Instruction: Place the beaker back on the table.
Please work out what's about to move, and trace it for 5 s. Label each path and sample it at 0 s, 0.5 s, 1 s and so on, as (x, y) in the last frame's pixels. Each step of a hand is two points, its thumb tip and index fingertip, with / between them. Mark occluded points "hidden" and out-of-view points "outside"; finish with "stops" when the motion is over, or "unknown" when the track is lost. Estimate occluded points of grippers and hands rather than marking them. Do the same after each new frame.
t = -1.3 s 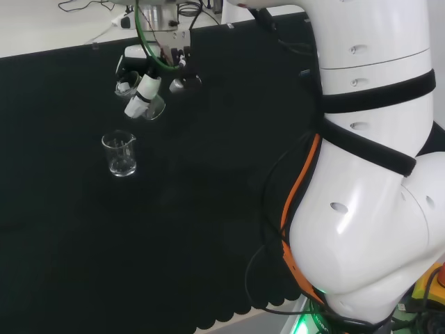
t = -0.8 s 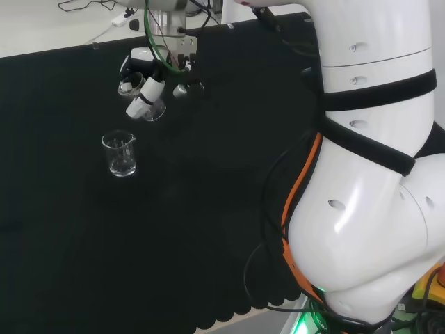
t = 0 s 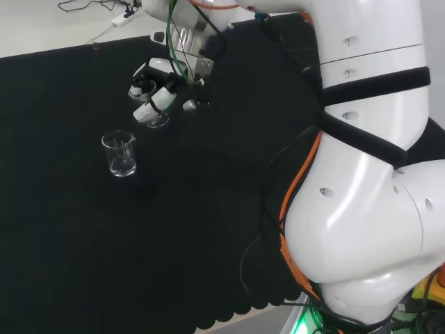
clear glass beaker: (149, 104) (148, 104) (149, 108) (149, 111) (149, 114) stops
white and black robot hand: (137, 117)/(136, 92) (135, 115)/(135, 90) (136, 120)/(136, 95) (136, 122)/(136, 99) (136, 125)/(136, 102) (136, 128)/(136, 106) (138, 131)/(139, 109) (141, 129)/(133, 104) (142, 123)/(130, 95) (144, 116)/(129, 85) (146, 110)/(131, 77)

